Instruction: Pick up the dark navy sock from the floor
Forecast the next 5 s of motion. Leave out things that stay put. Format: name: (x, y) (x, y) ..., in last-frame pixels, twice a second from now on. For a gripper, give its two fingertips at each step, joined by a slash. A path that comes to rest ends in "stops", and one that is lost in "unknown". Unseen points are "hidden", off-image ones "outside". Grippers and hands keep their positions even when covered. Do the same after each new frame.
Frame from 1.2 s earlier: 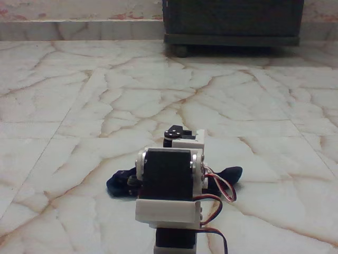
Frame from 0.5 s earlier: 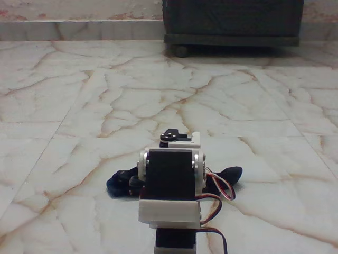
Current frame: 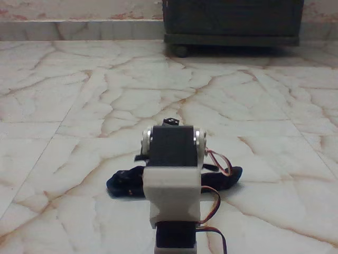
dark navy sock: (173, 183) (173, 183) (173, 183) (173, 183) (174, 183) (174, 184) (177, 180) (183, 165) (186, 135) stops
gripper: (185, 140)/(185, 140) (179, 154)/(179, 154) (172, 163)/(172, 163) (168, 190)/(169, 187) (161, 215)/(162, 212) (164, 213)/(164, 213) (173, 190)/(173, 190) (185, 178)/(185, 178) (185, 137)/(185, 137) (185, 135)/(185, 135) (182, 130)/(182, 130)

